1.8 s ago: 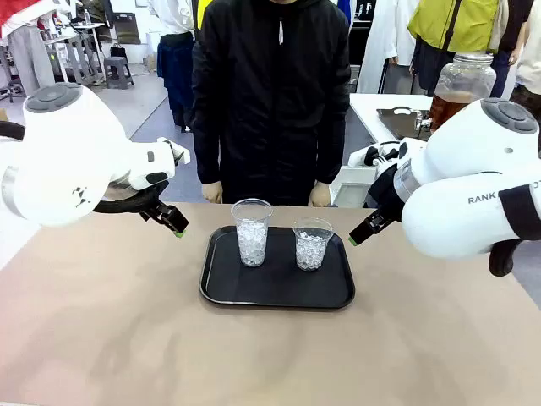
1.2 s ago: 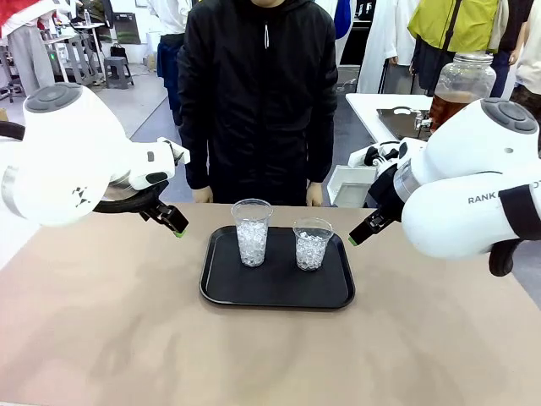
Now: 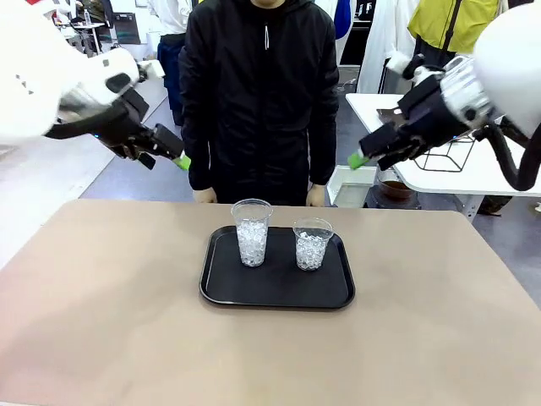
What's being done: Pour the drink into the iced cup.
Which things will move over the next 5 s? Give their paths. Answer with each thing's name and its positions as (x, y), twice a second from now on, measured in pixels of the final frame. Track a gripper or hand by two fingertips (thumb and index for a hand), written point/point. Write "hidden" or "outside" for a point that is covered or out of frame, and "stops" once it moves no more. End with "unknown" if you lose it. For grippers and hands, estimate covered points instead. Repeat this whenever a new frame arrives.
hand on the left: (215, 203)/(209, 207) (217, 202)/(210, 207) (217, 202)/(211, 206) (218, 202)/(211, 206) (220, 203)/(213, 207) (225, 203)/(219, 207) (238, 201)/(232, 206) (243, 201)/(238, 206) (243, 201)/(238, 206) (241, 200)/(235, 204) (240, 199)/(234, 202)
hand on the right: (308, 205)/(314, 208) (307, 204)/(314, 207) (307, 204)/(314, 207) (308, 204)/(315, 207) (310, 204)/(317, 207) (314, 204)/(321, 207) (325, 205)/(332, 207) (334, 205)/(340, 208) (354, 186)/(362, 189) (300, 179)/(289, 192) (276, 180)/(257, 198)
robot's left gripper: (186, 165)/(154, 163) (171, 157)/(150, 174) (175, 157)/(156, 178) (170, 158)/(152, 180) (149, 162)/(143, 196) (157, 169)/(155, 202) (156, 164)/(157, 196) stops
robot's right gripper: (377, 167)/(348, 163) (387, 165)/(373, 139) (388, 179)/(376, 150) (390, 179)/(378, 150) (386, 193)/(384, 155) (381, 199)/(382, 162) (377, 195)/(380, 158) stops

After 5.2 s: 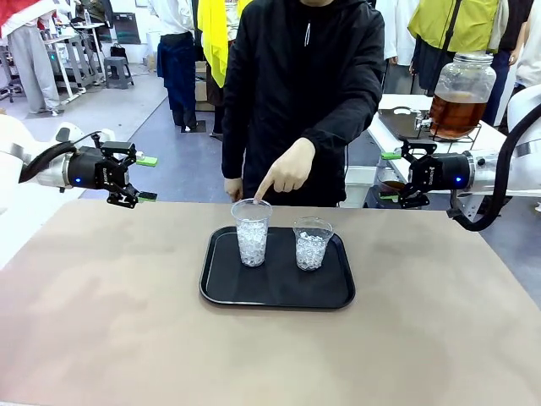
hand on the left: (239, 199)/(234, 202) (238, 200)/(232, 203) (226, 201)/(219, 204) (221, 202)/(214, 206) (219, 203)/(212, 207) stops
hand on the right: (274, 183)/(255, 202) (276, 182)/(257, 201) (278, 183)/(260, 202) (275, 179)/(256, 200) (276, 179)/(257, 200) (274, 179)/(255, 199) (273, 179)/(254, 199) (272, 179)/(254, 200) (272, 179)/(254, 200) (274, 181)/(258, 200) (287, 187)/(278, 201)
robot's left gripper: (156, 165)/(157, 197) (156, 165)/(157, 196) (160, 177)/(165, 184) (161, 179)/(165, 186) (170, 194)/(175, 185) (181, 218)/(187, 197) (185, 226)/(191, 205) (188, 227)/(193, 205) (207, 231)/(210, 209) (222, 236)/(225, 214) (231, 237)/(233, 215)

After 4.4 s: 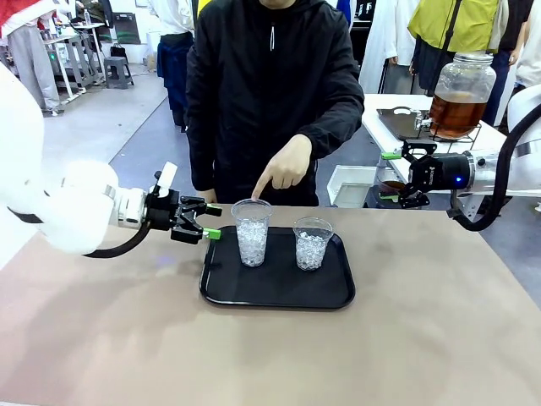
hand on the right: (271, 179)/(254, 200) (284, 186)/(274, 201) (297, 192)/(295, 202) (309, 199)/(315, 203) (314, 202)/(320, 206) (319, 205)/(325, 209) stops
robot's left gripper: (219, 236)/(222, 213) (230, 236)/(233, 214) (236, 240)/(239, 217) (243, 241)/(246, 219) (246, 244)/(250, 222) (245, 248)/(248, 226) (250, 248)/(252, 225) (257, 243)/(257, 221) (260, 245)/(260, 224) (262, 240)/(260, 220) (262, 237)/(260, 218)

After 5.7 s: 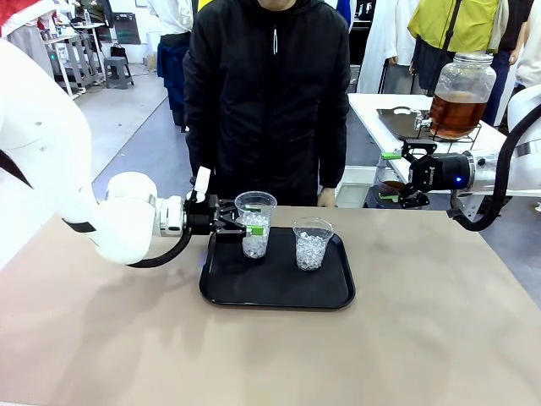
tall clear plastic cup with ice: (255, 224) (256, 210) (255, 186) (255, 163) (254, 160) stops
hand on the left: (217, 206)/(211, 211) (219, 206)/(212, 211) (220, 206)/(213, 211) (221, 206)/(214, 211) (221, 206)/(214, 211) (219, 205)/(213, 209) (223, 201)/(216, 205) (229, 200)/(223, 203) (236, 198)/(230, 201) stops
hand on the right: (319, 205)/(325, 209) (320, 205)/(326, 209) (318, 202)/(326, 206) (317, 200)/(325, 203) (299, 175)/(310, 178) (278, 133)/(262, 123) (248, 132)/(252, 149) (247, 133)/(250, 147) (246, 133)/(249, 146) (246, 133)/(247, 144) (245, 131)/(247, 141)
robot's left gripper: (263, 232)/(262, 214) (264, 219)/(262, 201) (264, 175)/(260, 160) (264, 158)/(260, 145) (264, 161)/(260, 148) (264, 161)/(260, 148) (264, 161)/(260, 148) (264, 161)/(260, 148) (264, 160)/(260, 147) (264, 160)/(260, 147) (261, 162)/(256, 147)

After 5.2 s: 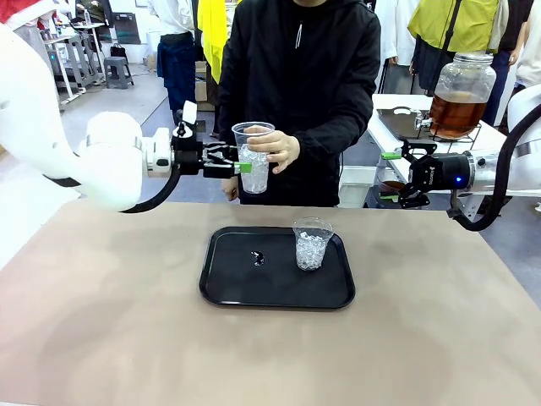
tall clear plastic cup with ice: (254, 156) (256, 155) (258, 154) (268, 156) (294, 156) (346, 152) (390, 148) (401, 143) (408, 140) stops
hand on the left: (236, 196)/(231, 200) (235, 196)/(230, 200) (234, 197)/(228, 200) (229, 199)/(223, 203) (222, 205)/(216, 210) (286, 203)/(280, 209) (345, 193)/(341, 199) (388, 148)/(386, 147) (417, 119)/(416, 115) (425, 115)/(425, 110) (432, 110)/(434, 106)
hand on the right: (244, 130)/(247, 140) (246, 128)/(249, 138) (248, 127)/(251, 137) (259, 130)/(265, 141) (288, 134)/(301, 148) (344, 135)/(360, 142) (390, 135)/(408, 135) (394, 130)/(414, 127) (398, 127)/(419, 123) stops
robot's left gripper: (253, 167)/(248, 152) (217, 192)/(217, 177) (182, 213)/(186, 194) stops

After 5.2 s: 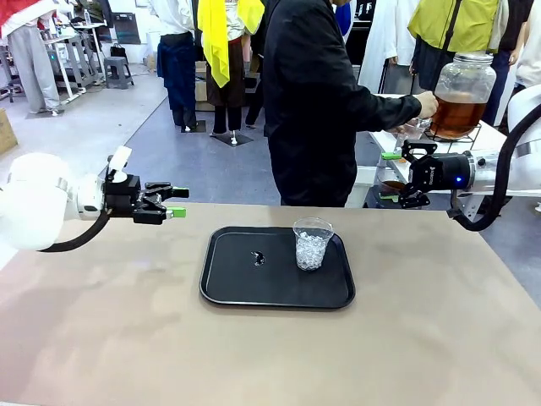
tall clear plastic cup with ice: (408, 140) (408, 140) (408, 140) (408, 140) (408, 140) (408, 140) (408, 140) (406, 140) (396, 145) (386, 129) (380, 116)
hand on the left: (435, 108)/(437, 104) (435, 108)/(437, 104) (435, 108)/(437, 104) (435, 108)/(437, 104) (435, 108)/(437, 104) (434, 108)/(436, 104) (430, 108)/(431, 104) (424, 114)/(426, 109) (425, 122)/(424, 116) (395, 154)/(393, 157) (373, 177)/(370, 187)
hand on the right: (401, 129)/(419, 122) (401, 129)/(419, 122) (401, 129)/(419, 122) (401, 129)/(419, 122) (401, 129)/(419, 122) (401, 129)/(419, 122) (401, 129)/(419, 122) (399, 130)/(417, 123) (391, 132)/(408, 128) (388, 118)/(398, 113) (386, 107)/(392, 101)

